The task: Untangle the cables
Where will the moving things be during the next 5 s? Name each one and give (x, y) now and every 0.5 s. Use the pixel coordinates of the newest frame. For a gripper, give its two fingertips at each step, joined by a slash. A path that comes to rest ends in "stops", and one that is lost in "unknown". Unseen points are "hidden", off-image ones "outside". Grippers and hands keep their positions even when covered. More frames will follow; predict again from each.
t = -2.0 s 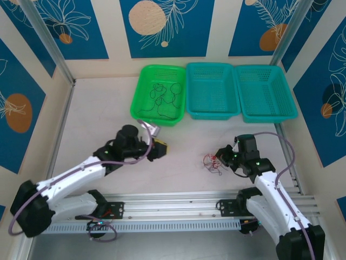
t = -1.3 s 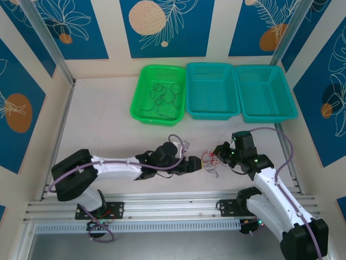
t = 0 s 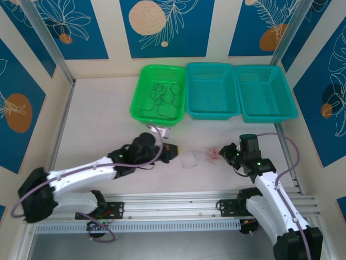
red cable: (214, 153) (217, 161) (212, 159) (212, 161) (222, 159) (228, 159) (217, 161) (198, 169) (198, 168) (193, 168) (189, 168)
black cable: (196, 158) (210, 168) (209, 170) (208, 170) (191, 159) (154, 148) (129, 141) (143, 114) (152, 79) (153, 91) (155, 102)
white cable: (212, 154) (216, 161) (212, 159) (212, 161) (221, 160) (228, 160) (218, 161) (201, 168) (200, 167) (196, 166) (191, 165)
white cable: (214, 154) (217, 161) (212, 159) (212, 161) (222, 160) (229, 160) (219, 161) (201, 168) (200, 167) (196, 166) (192, 166)
white cable: (214, 154) (217, 162) (213, 160) (213, 161) (223, 160) (230, 161) (219, 162) (202, 168) (201, 168) (197, 167) (193, 166)
robot's left gripper: (179, 148)/(179, 148) (157, 147)/(158, 147) (189, 164)/(196, 167) (202, 167)/(202, 167) (167, 148)/(167, 148) (132, 139)/(132, 139) (129, 137)/(129, 137) (134, 91)/(134, 91) (143, 69)/(143, 69) (140, 94)/(148, 93) (151, 107)/(158, 108)
robot's right gripper: (222, 151)/(223, 153) (225, 157)/(226, 158) (217, 153)/(217, 153) (218, 155)/(218, 155) (239, 158)/(240, 159) (245, 163)/(245, 164) (228, 159)/(228, 159) (211, 160)/(211, 160) (211, 159)/(211, 159) (214, 162)/(214, 162) (211, 161)/(211, 161)

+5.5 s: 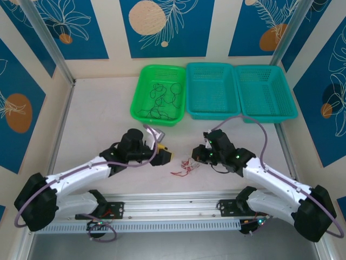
red cable: (185, 168) (178, 171) (178, 165) (189, 155) (200, 160) stops
white cable: (188, 164) (180, 165) (169, 158) (157, 147) (149, 150) (164, 135) (185, 117) (203, 103) (206, 109) stops
white cable: (189, 165) (182, 167) (181, 162) (192, 154) (202, 160) stops
white cable: (189, 165) (182, 167) (184, 162) (196, 155) (203, 162) stops
robot's left gripper: (167, 149)/(173, 155) (171, 156)/(177, 163) (164, 148)/(164, 148) (132, 141)/(132, 141) (143, 144)/(143, 144) (148, 134)/(148, 134) (166, 110)/(166, 110) (201, 82)/(201, 82) (202, 75)/(211, 82) (183, 96)/(194, 104) (181, 140)/(191, 146)
robot's right gripper: (192, 154)/(193, 154) (178, 157)/(179, 157) (190, 152)/(190, 152) (231, 158)/(231, 159) (217, 154)/(224, 159) (195, 155)/(204, 157) (199, 151)/(208, 154) (221, 152)/(229, 156) (224, 157)/(233, 161) (219, 156)/(228, 160) (212, 156)/(222, 161)

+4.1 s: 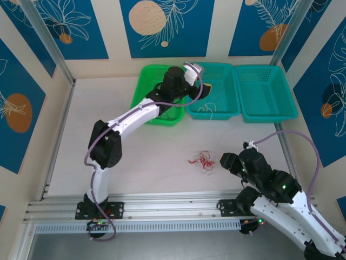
red cable: (203, 161) (203, 161) (203, 161) (203, 161) (203, 161) (205, 160) (214, 157) (216, 158) (203, 161) (209, 159) (183, 158)
white cable: (204, 161) (204, 161) (204, 161) (204, 161) (204, 161) (203, 158) (198, 152) (189, 149) (182, 153) (177, 149) (160, 151)
white cable: (205, 164) (205, 164) (205, 164) (205, 164) (205, 164) (207, 162) (214, 159) (216, 158) (204, 161) (210, 161) (192, 155)
robot's left gripper: (199, 78)/(210, 85) (182, 107)/(192, 116) (182, 143)/(192, 148) (191, 148)/(200, 151) (197, 153)/(199, 154) (198, 151)/(198, 151) (163, 137)/(163, 137) (148, 139)/(148, 139) (149, 140)/(149, 140) (125, 136)/(125, 136) (112, 145)/(112, 145)
robot's right gripper: (223, 157)/(232, 161) (217, 156)/(227, 161) (210, 156)/(220, 161) (207, 156)/(216, 161) (207, 156)/(217, 162) (204, 159)/(213, 164) (224, 157)/(226, 159) (225, 157)/(229, 162) (202, 149)/(213, 153) (212, 151)/(217, 153) (220, 149)/(223, 151)

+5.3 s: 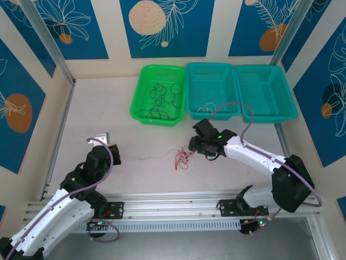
red cable: (183, 158) (194, 156) (199, 154) (196, 149) (189, 144) (185, 138) (186, 133) (195, 131) (208, 137) (221, 147) (223, 153)
white cable: (161, 153) (164, 150) (173, 152) (180, 152) (181, 148) (182, 147) (183, 143) (190, 138) (188, 136) (159, 135) (130, 135)
white cable: (186, 157) (197, 156) (203, 156) (201, 154) (193, 149) (190, 146) (190, 142) (199, 138) (213, 141) (225, 148) (220, 150)
robot's left gripper: (114, 146)/(114, 146) (111, 145)/(111, 145) (105, 146)/(105, 146) (112, 145)/(125, 144) (156, 146)/(165, 156) (166, 149)/(174, 165) (183, 144)/(190, 158) (187, 147)/(187, 147) (162, 134)/(162, 134) (129, 135)/(129, 135) (116, 133)/(116, 133)
robot's right gripper: (194, 146)/(204, 148) (182, 153)/(192, 153) (216, 150)/(222, 152) (208, 145)/(208, 145) (195, 139)/(195, 139) (193, 131)/(193, 131) (194, 126)/(194, 126) (207, 123)/(207, 123) (233, 131)/(233, 131) (235, 147)/(235, 147) (233, 153)/(233, 153)

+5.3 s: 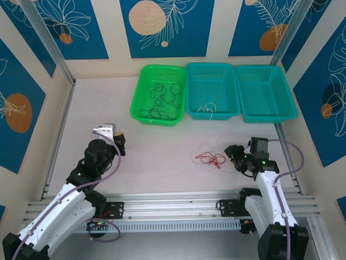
red cable: (211, 159) (211, 159) (211, 159) (211, 159) (211, 159) (210, 159) (209, 157) (203, 144) (198, 140) stops
white cable: (122, 141) (154, 117) (186, 92) (206, 82) (207, 95) stops
white cable: (209, 155) (209, 155) (209, 155) (209, 155) (209, 155) (207, 156) (205, 157) (196, 151) (191, 148) stops
robot's left gripper: (121, 133)/(121, 133) (144, 97)/(144, 97) (187, 56)/(187, 56) (201, 59)/(209, 64) (185, 78)/(198, 87) (174, 138)/(184, 150) (165, 141)/(176, 152) (154, 139)/(167, 144) (168, 153)/(180, 153) (178, 145)/(187, 146) (183, 146)/(183, 146)
robot's right gripper: (226, 152)/(231, 159) (213, 140)/(225, 150) (215, 142)/(226, 153) (216, 145)/(227, 156) (216, 146)/(228, 157) (206, 157)/(220, 166) (210, 156)/(210, 156) (206, 145)/(206, 145) (201, 146)/(201, 146) stops

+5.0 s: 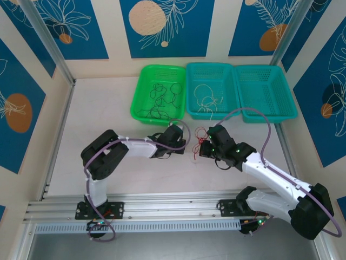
red cable: (200, 141) (231, 146) (229, 147) (222, 146) (213, 145) (204, 143) (207, 147) (209, 150) stops
white cable: (192, 147) (191, 145) (181, 149) (173, 154) (180, 153) (197, 147) (189, 127) (181, 108) (185, 94) (196, 84) (205, 76)
robot's left gripper: (183, 146)/(183, 146) (147, 138)/(147, 138) (120, 144)/(120, 144) (111, 150)/(111, 150) (124, 138)/(134, 137) (181, 143)/(189, 151) (190, 145)/(190, 145) (168, 130)/(168, 130) (184, 64)/(184, 64) (213, 26)/(213, 26) (216, 73)/(216, 73)
robot's right gripper: (203, 147)/(203, 147) (232, 151)/(233, 152) (237, 153)/(237, 153) (236, 151)/(236, 151) (222, 135)/(222, 135) (212, 139)/(212, 140) (213, 140)/(214, 141) (228, 148)/(231, 152) (224, 145)/(228, 150) stops

